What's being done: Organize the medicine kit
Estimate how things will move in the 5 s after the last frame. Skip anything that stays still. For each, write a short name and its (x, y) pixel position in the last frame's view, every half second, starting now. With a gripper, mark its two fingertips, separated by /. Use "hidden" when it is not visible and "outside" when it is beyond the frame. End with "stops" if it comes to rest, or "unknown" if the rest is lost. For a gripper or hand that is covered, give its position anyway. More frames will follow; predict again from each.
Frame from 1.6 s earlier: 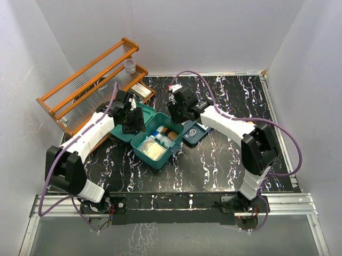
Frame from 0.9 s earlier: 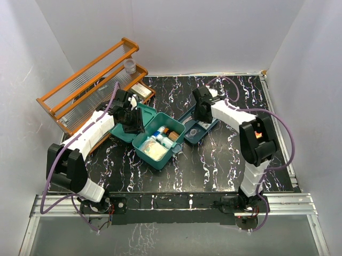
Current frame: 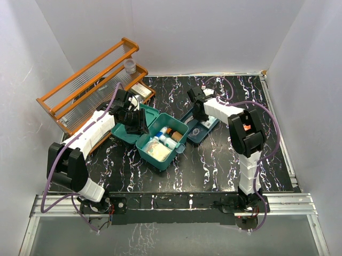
teal medicine box with hinged lid: (152, 137) (154, 137) (155, 138) (156, 138) (156, 138) (156, 138) (156, 138) (158, 139) (165, 143) stops
blue insert tray with scissors and supplies: (200, 124) (205, 120) (209, 115) (213, 111) (215, 106) (216, 106) (211, 113) (199, 120) (190, 128) (182, 133) (181, 134)
robot's left gripper: (143, 134)/(149, 133) (145, 135)/(153, 134) (148, 136)/(157, 133) (141, 125)/(153, 122) (136, 129)/(147, 128) (141, 130)/(152, 129) (147, 134)/(154, 132) (150, 138)/(157, 136) (158, 144)/(164, 143) (140, 133)/(147, 131) (137, 134)/(145, 132)
robot's right gripper: (200, 119)/(202, 120) (207, 117)/(207, 117) (213, 113)/(213, 113) (213, 104)/(213, 104) (215, 101)/(215, 101) (216, 101)/(216, 101) (211, 109)/(211, 109) (200, 114)/(200, 114) (191, 122)/(191, 122) (182, 127)/(182, 127) (180, 128)/(180, 128)

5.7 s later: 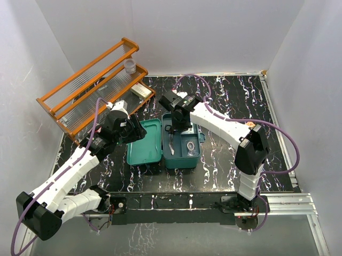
teal medicine box with hinged lid: (165, 143) (165, 143) (165, 143) (165, 143) (165, 143) (164, 142) (162, 140) (161, 136) (163, 135) (167, 134) (171, 135)
robot's left gripper: (137, 134)/(145, 131) (137, 134)/(145, 132) (134, 135)/(144, 132) (122, 138)/(138, 134) (122, 149)/(130, 147) (129, 149)/(129, 149) (125, 138)/(125, 138) (125, 128)/(125, 128) (129, 124)/(130, 123) (138, 119)/(143, 118) (156, 127)/(160, 126)
robot's right gripper: (180, 131)/(180, 131) (180, 132)/(180, 132) (181, 133)/(181, 133) (178, 125)/(183, 125) (184, 126)/(190, 126) (187, 124)/(192, 125) (203, 124)/(208, 126) (202, 134)/(206, 135) (200, 137)/(204, 138) (199, 137)/(203, 138) (197, 137)/(201, 137)

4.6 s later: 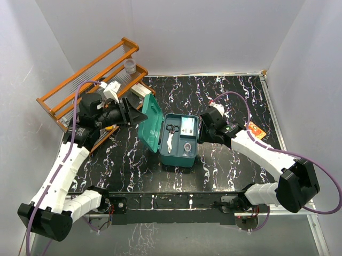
teal medicine box with hinged lid: (169, 134) (171, 136) (174, 137) (175, 139) (170, 138) stops
robot's left gripper: (142, 118)/(147, 118) (162, 132)/(166, 131) (157, 134)/(166, 133) (153, 134)/(162, 132) stops
robot's right gripper: (199, 137)/(203, 138) (197, 136)/(201, 137) (202, 127)/(209, 129) (191, 133)/(194, 134) (186, 133)/(188, 133) (188, 132)/(200, 140) (184, 130)/(192, 140) (186, 130)/(190, 140) (182, 132)/(188, 141) (182, 131)/(186, 137) (182, 129)/(190, 134)

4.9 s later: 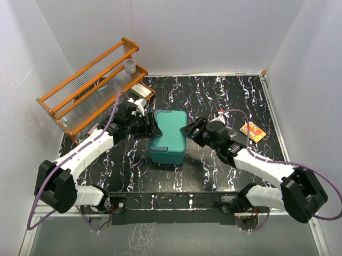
robot's right gripper: (182, 129)/(189, 134) (184, 129)/(190, 133) (182, 126)/(189, 129) (179, 126)/(189, 129) (178, 125)/(189, 128) (178, 125)/(190, 128) (178, 125)/(191, 128) (180, 124)/(192, 127) (177, 127)/(188, 129) stops

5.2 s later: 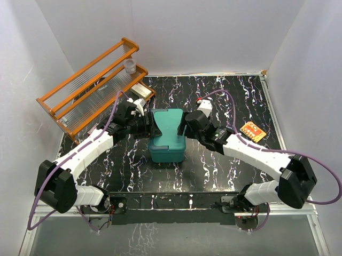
robot's right gripper: (180, 128)/(191, 129) (190, 128)/(196, 129) (191, 126)/(197, 128) (189, 126)/(193, 128) (187, 126)/(193, 129) (186, 127)/(190, 129) (186, 129)/(189, 130) (186, 129)/(188, 130) (184, 127)/(185, 129) (183, 125)/(187, 131) (184, 124)/(191, 131)

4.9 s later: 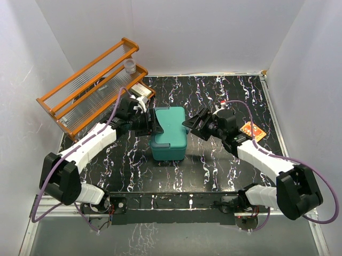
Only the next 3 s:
robot's left gripper: (152, 133)/(162, 131) (154, 131)/(164, 130) (154, 131)/(163, 129) (152, 127)/(163, 125) (132, 120)/(148, 118) (100, 129)/(119, 129) (85, 133)/(105, 134)
robot's right gripper: (184, 123)/(191, 130) (183, 126)/(190, 130) (181, 124)/(187, 126) (180, 120)/(191, 124) (197, 118)/(215, 121) (231, 120)/(251, 123) (243, 124)/(265, 126)

